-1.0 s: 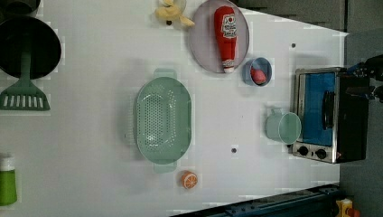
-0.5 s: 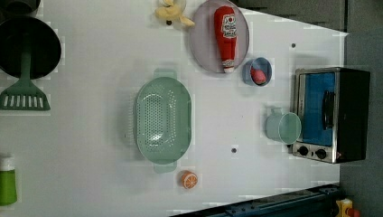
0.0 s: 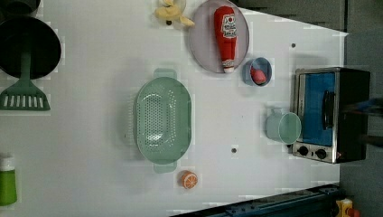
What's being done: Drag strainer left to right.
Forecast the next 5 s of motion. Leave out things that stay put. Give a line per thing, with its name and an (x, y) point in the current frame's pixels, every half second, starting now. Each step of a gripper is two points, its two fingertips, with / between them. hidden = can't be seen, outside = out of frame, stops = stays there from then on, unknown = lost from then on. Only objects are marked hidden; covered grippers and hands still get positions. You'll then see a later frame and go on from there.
green oval strainer: (163, 120) (163, 120) (163, 120) (163, 120) (164, 120) (166, 120) (169, 118) (183, 119) (200, 118) (218, 115) (237, 116)
black robot gripper: (342, 109)/(358, 138) (249, 123)/(265, 154) (161, 135)/(177, 168) (163, 120)/(171, 151) (167, 108)/(170, 137) (164, 111)/(167, 138) (168, 107)/(170, 134) (184, 108)/(186, 135) (203, 106)/(204, 133) (223, 102)/(224, 127) (241, 104)/(242, 129)

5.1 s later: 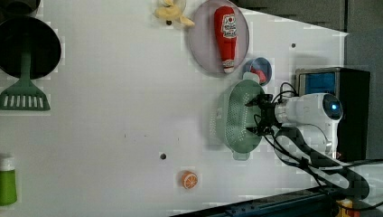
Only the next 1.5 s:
black robot gripper: (245, 105)/(246, 129) (248, 105)/(251, 129) (263, 105)/(270, 130) (331, 106)/(341, 135)

